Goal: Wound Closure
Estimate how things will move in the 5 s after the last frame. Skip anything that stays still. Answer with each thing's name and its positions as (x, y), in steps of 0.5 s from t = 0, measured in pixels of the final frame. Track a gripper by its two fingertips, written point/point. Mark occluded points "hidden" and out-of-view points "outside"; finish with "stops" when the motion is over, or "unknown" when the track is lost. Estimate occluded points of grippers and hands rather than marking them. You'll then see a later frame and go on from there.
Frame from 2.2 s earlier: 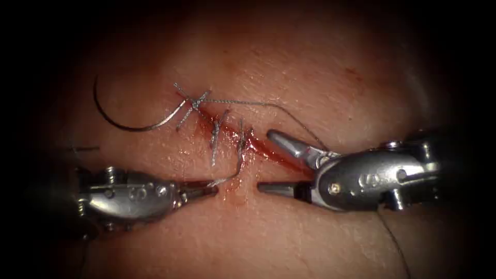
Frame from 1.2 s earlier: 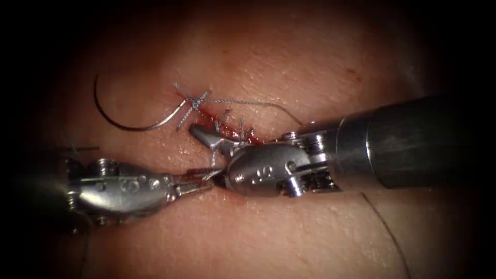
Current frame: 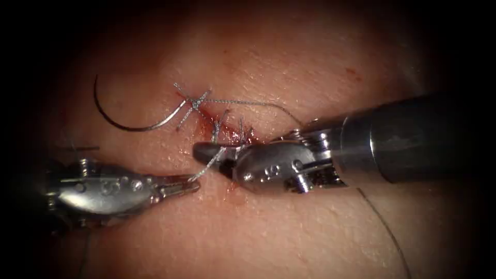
short suture thread piece: (205, 169) (129, 195) (54, 222) (60, 214) (66, 206) (68, 205) (67, 208) (66, 212) (62, 219) (74, 194) (74, 191)
left gripper: (197, 177)/(199, 186) (117, 200)/(119, 208) (37, 222)/(40, 230) (45, 214)/(47, 222) (53, 206)/(54, 214) (56, 204)/(56, 212) (54, 205)/(54, 213) (53, 206)/(53, 214) (50, 212)/(50, 220) (43, 190)/(35, 229) (66, 194)/(77, 242)
right gripper: (194, 146)/(194, 154) (222, 139)/(219, 167) (250, 132)/(245, 180) (193, 147)/(190, 179) (137, 162)/(134, 179) (101, 176)/(99, 186) (79, 188)/(78, 197) (57, 201)/(56, 208) (53, 196)/(52, 205) (68, 197)/(66, 205) (139, 222)/(137, 231)

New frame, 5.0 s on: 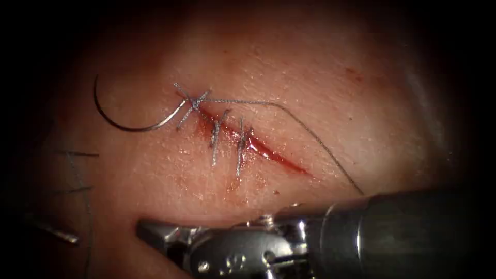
curved suture needle: (130, 120) (130, 120) (130, 120) (130, 120) (131, 122) (129, 130) (139, 144) (200, 170) (217, 175) (219, 177) (216, 172)
long blue-grey suture thread: (324, 147) (324, 147) (324, 147) (324, 147) (324, 147) (325, 118) (331, 86) (355, 77) (363, 89) (363, 89) (369, 107)
left gripper: (66, 194)/(77, 242) (123, 134)/(132, 205) (143, 88)/(150, 169) (116, 88)/(106, 159) (129, 100)/(114, 151) (130, 122)/(122, 150) (140, 147)/(140, 157) (200, 170)/(200, 185) (217, 175)/(217, 190) (218, 175)/(219, 189) (219, 170)/(220, 188)
right gripper: (139, 222)/(137, 231) (248, 174)/(236, 213) (324, 143)/(307, 200) (334, 143)/(316, 200) (330, 148)/(313, 204) (324, 155)/(305, 212) (318, 159)/(297, 218) (303, 152)/(283, 204) (278, 138)/(247, 188) (266, 133)/(233, 175) (257, 137)/(247, 150)

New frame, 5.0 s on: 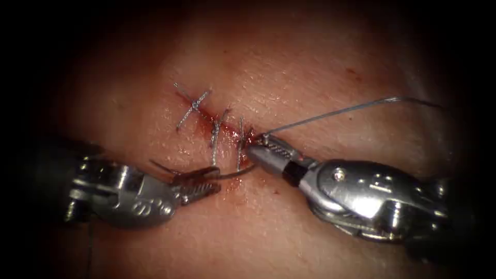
curved suture needle: (216, 172) (235, 168) (217, 181) (200, 181) (193, 184) (190, 200) (212, 198) (244, 173) (240, 179) (235, 187) (242, 192)
long blue-grey suture thread: (369, 107) (379, 106) (369, 138) (363, 177) (353, 174) (329, 163) (314, 177) (321, 159) (319, 161) (318, 166) (319, 186)
left gripper: (219, 170)/(220, 188) (194, 123)/(204, 229) (201, 118)/(200, 207) (206, 142)/(205, 200) (205, 176)/(202, 200) (210, 195)/(210, 204) (242, 189)/(243, 199) (265, 170)/(268, 180) (263, 169)/(264, 181) (261, 169)/(262, 181) (254, 161)/(260, 186)
right gripper: (257, 137)/(247, 150) (273, 133)/(267, 148) (248, 156)/(246, 159) (230, 175)/(230, 157) (226, 187)/(226, 168) (242, 209)/(252, 172) (268, 215)/(297, 155) (262, 191)/(299, 138) (244, 176)/(274, 123) (231, 162)/(251, 115) (246, 149)/(255, 129)

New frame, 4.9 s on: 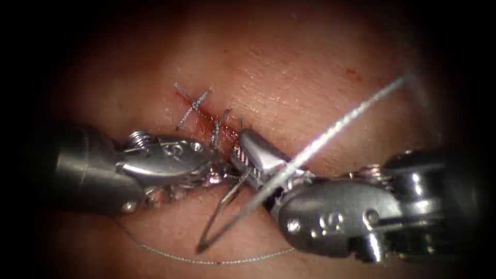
curved suture needle: (227, 197) (302, 174) (317, 121) (297, 123) (294, 138) (282, 144) (280, 141) (271, 145) (271, 143) (280, 133) (285, 127)
long blue-grey suture thread: (318, 178) (325, 217) (315, 212) (318, 204) (317, 197) (314, 194) (314, 190) (312, 185) stops
left gripper: (260, 169)/(261, 181) (231, 127)/(254, 205) (258, 153)/(279, 221) (263, 157)/(279, 212) (267, 162)/(281, 216) (267, 164)/(281, 217) (265, 164)/(279, 217) (263, 162)/(277, 215) stops
right gripper: (233, 153)/(242, 133) (301, 133)/(309, 117) (318, 93)/(324, 77) (295, 95)/(300, 79) (292, 96)/(296, 81) (283, 101)/(287, 86) (281, 96)/(284, 81) (273, 103)/(276, 88) (271, 106)/(274, 92) (273, 105)/(277, 91) (276, 103)/(280, 90)

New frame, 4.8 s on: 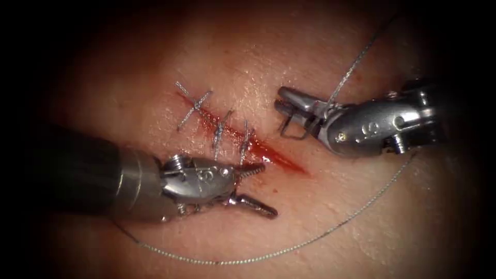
curved suture needle: (284, 127) (285, 127) (284, 127) (281, 127) (277, 127) (269, 132) (257, 150) (256, 160) (262, 157) (265, 153) (265, 153)
long blue-grey suture thread: (314, 182) (312, 182) (310, 182) (308, 182) (307, 182) (301, 177) (298, 181) stops
left gripper: (264, 167)/(277, 215) (260, 165)/(272, 210) (256, 163)/(267, 207) (254, 162)/(265, 206) (251, 162)/(262, 206) (244, 163)/(255, 208) (239, 165)/(248, 210) (230, 175)/(236, 221) (231, 177)/(228, 233) (244, 175)/(234, 231) (258, 180)/(253, 211)
right gripper: (275, 104)/(279, 91) (277, 102)/(281, 89) (279, 100)/(282, 86) (278, 99)/(281, 85) (277, 97)/(280, 83) (267, 99)/(269, 87) (253, 114)/(253, 117) (253, 123)/(248, 148) (279, 121)/(276, 156) (302, 122)/(301, 158) (300, 129)/(299, 164)

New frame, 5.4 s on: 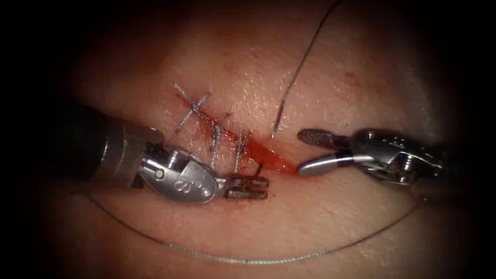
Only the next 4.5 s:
curved suture needle: (265, 153) (245, 208) (249, 146) (263, 102) (267, 127) (263, 138) (262, 141) (265, 141) (274, 138) (298, 126)
long blue-grey suture thread: (298, 182) (312, 179) (318, 174) stops
left gripper: (269, 183)/(267, 195) (253, 249)/(249, 255) (264, 190)/(260, 203) (283, 154)/(279, 173) (288, 185)/(284, 202) (292, 203)/(288, 219) (294, 208)/(290, 224) (296, 210)/(292, 225) (295, 208)/(291, 227) (267, 171)/(264, 209)
right gripper: (298, 135)/(298, 170) (299, 148)/(298, 184) (319, 145)/(317, 188) (333, 108)/(327, 145) (304, 115)/(292, 144) (285, 126)/(272, 154) (275, 126)/(263, 155) (261, 126)/(249, 155) (248, 123)/(241, 138) (274, 88)/(270, 99)

